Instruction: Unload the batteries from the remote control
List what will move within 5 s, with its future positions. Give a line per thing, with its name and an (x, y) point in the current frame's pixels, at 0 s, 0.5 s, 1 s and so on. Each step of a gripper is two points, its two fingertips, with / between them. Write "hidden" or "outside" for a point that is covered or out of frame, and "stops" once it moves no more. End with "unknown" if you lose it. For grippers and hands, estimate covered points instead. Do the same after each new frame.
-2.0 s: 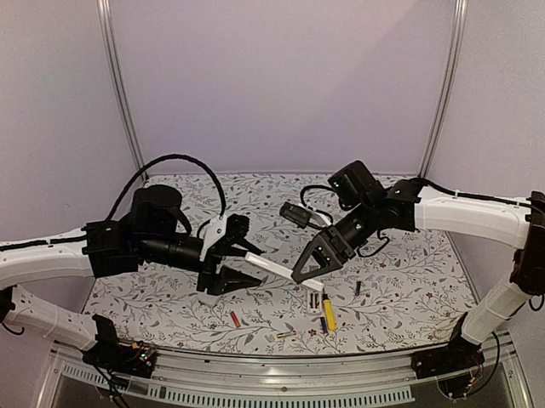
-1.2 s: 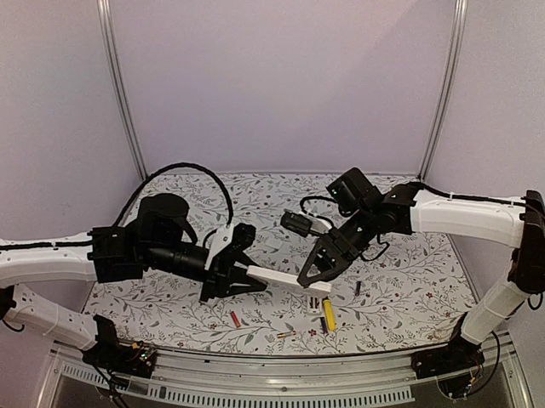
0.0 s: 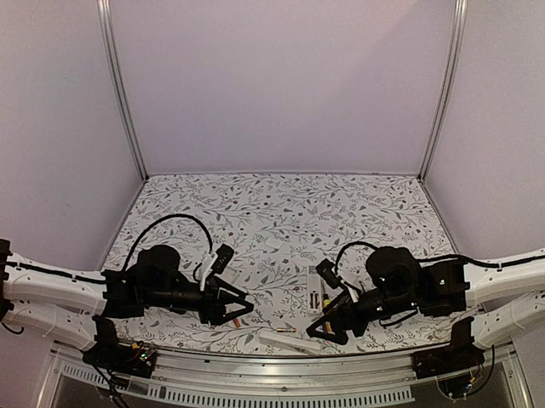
white remote control with red batteries: (290, 343) (289, 333) (286, 325) (282, 317) (280, 314) (280, 314) (279, 313) (278, 313) (278, 313) (278, 312) (298, 314)
white battery cover: (267, 338) (271, 324) (268, 314) (262, 305) (260, 301) (260, 301) (259, 300) (258, 300) (257, 299) (252, 297) (242, 288)
robot's left gripper: (246, 297)/(253, 307) (245, 294)/(253, 305) (248, 294)/(257, 309) (259, 287)/(268, 305) (257, 289)/(263, 307) (257, 292)/(264, 310) (260, 299)/(262, 307) (256, 303)/(257, 308) (253, 302)/(253, 307) (247, 299)/(247, 302) (237, 292)/(238, 294)
robot's right gripper: (308, 332)/(324, 313) (302, 354)/(312, 341) (299, 330)/(302, 326) (296, 332)/(298, 328) (298, 331)/(299, 328) (298, 332)/(299, 329) (298, 330)/(299, 327) (299, 331)/(300, 328) (300, 331)/(301, 328) (297, 328)/(299, 325) (314, 328)/(315, 325)

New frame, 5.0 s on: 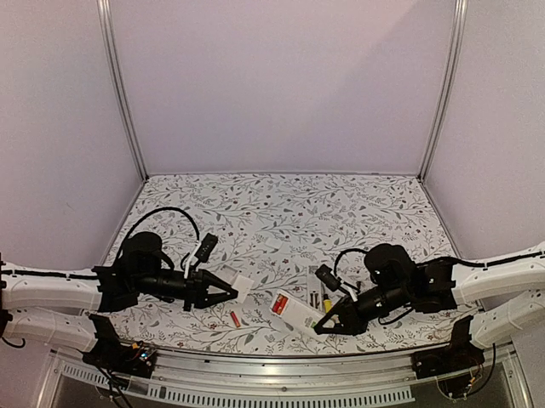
white remote control with red batteries: (299, 314) (296, 308) (294, 303) (280, 301) (266, 302) (253, 304) stops
white battery cover: (242, 287) hidden hidden hidden hidden hidden hidden (287, 300) stops
yellow screwdriver: (327, 305) (327, 305) (327, 305) (327, 305) (327, 305) (327, 305) (327, 305) (327, 305) (327, 288) (312, 267) (288, 263)
robot's left gripper: (237, 293)/(237, 294) (234, 289)/(238, 293) (225, 268)/(237, 272) (212, 260)/(222, 258) (210, 265)/(221, 263) (208, 250)/(223, 252) (205, 248)/(223, 247) (218, 252)/(235, 251) (218, 250)/(235, 249) (233, 234)/(245, 232) (248, 231)/(253, 225)
robot's right gripper: (316, 329)/(317, 327) (320, 323)/(322, 321) (313, 303)/(316, 303) (277, 308)/(281, 309) (259, 306)/(270, 312) (270, 290)/(301, 301) (328, 309)/(348, 310) (325, 313)/(339, 311) (331, 309)/(336, 309) (319, 269)/(323, 268) (292, 276)/(295, 274)

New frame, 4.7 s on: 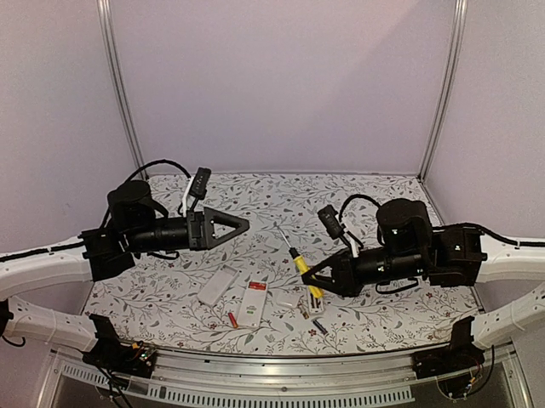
white remote control with red batteries: (252, 304) (252, 304) (252, 304) (252, 304) (252, 304) (252, 304) (252, 304) (252, 304) (252, 304) (256, 304) (266, 303)
yellow screwdriver: (300, 262) (277, 264) (277, 264) (264, 232) (254, 217) (251, 213) (282, 228) (305, 242) (319, 253) (325, 267) (320, 282)
robot's left gripper: (243, 228)/(248, 225) (254, 236)/(259, 229) (258, 235)/(258, 235) (236, 207)/(236, 207) (217, 192)/(217, 192) (214, 189)/(214, 189) (220, 212)/(222, 208) (226, 301)/(244, 300) (236, 309)/(263, 309) (241, 309)/(269, 315) (250, 307)/(266, 318)
robot's right gripper: (304, 276)/(307, 274) (281, 275)/(284, 272) (281, 274)/(285, 271) (281, 243)/(308, 240) (262, 210)/(275, 218) (254, 213)/(259, 217) (274, 220)/(276, 222) (323, 255)/(327, 256) (333, 261)/(336, 262) (332, 260)/(335, 261) (330, 284)/(334, 285)

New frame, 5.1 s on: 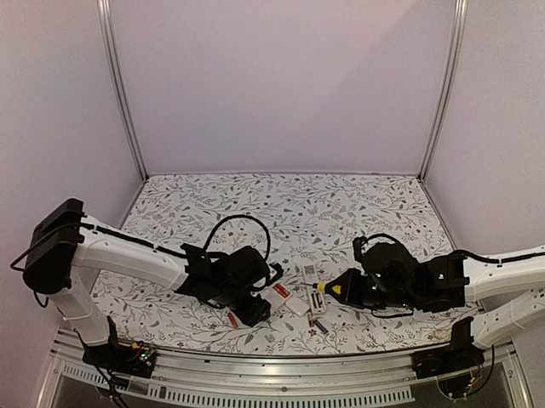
yellow screwdriver: (318, 286) (313, 297) (315, 305) (314, 303) (313, 302) (316, 307) (317, 307) (317, 308) (315, 308) (315, 307) (316, 299)
robot's left gripper: (253, 302)/(267, 315) (256, 303)/(266, 318) (255, 305)/(265, 321) (256, 305)/(266, 320) (257, 306)/(266, 321) (260, 309)/(267, 326) stops
robot's right gripper: (328, 287)/(332, 289) (316, 300)/(321, 302) (315, 305)/(320, 307) stops

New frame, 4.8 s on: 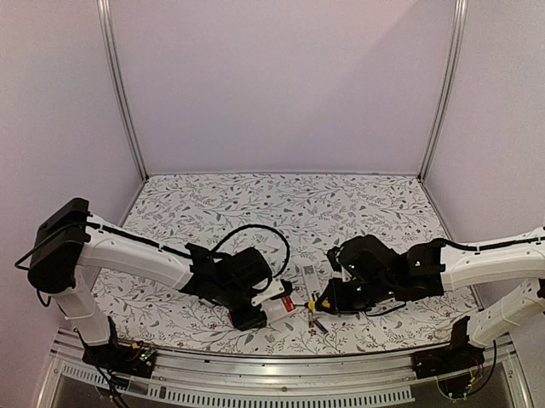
yellow screwdriver: (316, 305) (316, 289) (314, 292) (310, 305) (305, 314) stops
robot's left gripper: (257, 309)/(264, 326) (255, 306)/(265, 322) (252, 321)/(268, 333) (248, 331)/(265, 343) stops
robot's right gripper: (317, 306)/(321, 307) (318, 290)/(322, 291) (320, 292)/(324, 294) (314, 309)/(319, 311) (307, 313)/(312, 315) (304, 314)/(309, 316) stops

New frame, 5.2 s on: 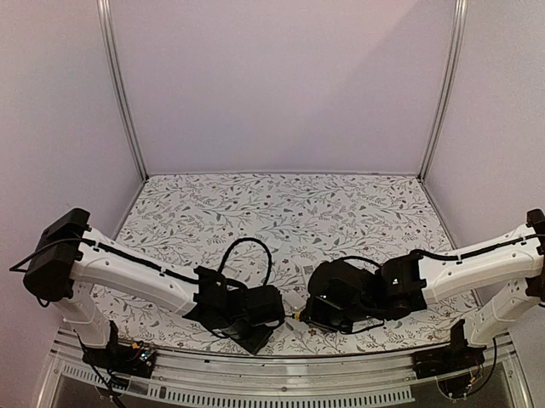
white remote control with red batteries: hidden hidden hidden hidden hidden (272, 340) (279, 349) stops
yellow screwdriver: (302, 316) (303, 316) (305, 318) (306, 316) (304, 301) (317, 300) (322, 314) (329, 331) (331, 333) stops
robot's left gripper: (248, 331)/(264, 343) (248, 333)/(264, 344) (248, 333)/(264, 345) (248, 334)/(265, 345) (249, 334)/(265, 345) (255, 341)/(266, 356) (266, 340)/(266, 360) (270, 337)/(267, 357) stops
robot's right gripper: (302, 316)/(307, 318) (304, 317)/(309, 319) (308, 317)/(311, 319) (309, 314)/(312, 316) (303, 294)/(305, 297) (322, 298)/(325, 300) (328, 312)/(332, 311) (333, 330)/(336, 328) (336, 332)/(339, 329) stops

